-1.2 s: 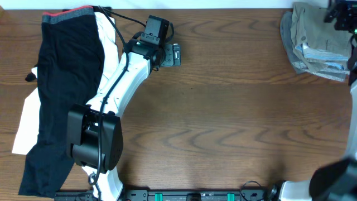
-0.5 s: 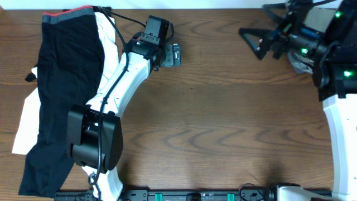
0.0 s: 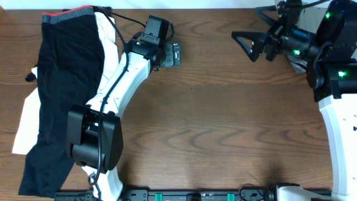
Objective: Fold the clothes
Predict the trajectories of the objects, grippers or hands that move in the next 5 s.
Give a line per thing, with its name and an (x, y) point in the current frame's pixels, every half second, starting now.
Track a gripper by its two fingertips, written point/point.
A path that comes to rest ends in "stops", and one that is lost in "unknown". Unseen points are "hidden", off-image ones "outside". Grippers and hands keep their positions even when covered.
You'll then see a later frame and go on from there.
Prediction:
robot's left gripper: (151, 56)/(176, 55) (151, 56)/(176, 55) (151, 56)/(176, 55) (151, 56)/(176, 55) (151, 56)/(176, 55) (151, 56)/(176, 56) (142, 58)/(168, 61) (113, 58)/(145, 62) (100, 101)/(129, 102) (101, 112)/(130, 112) (98, 112)/(128, 113)
robot's right gripper: (234, 33)/(256, 12) (257, 48)/(294, 34) (255, 101)/(287, 93) (250, 116)/(280, 109) (252, 116)/(283, 108) stops

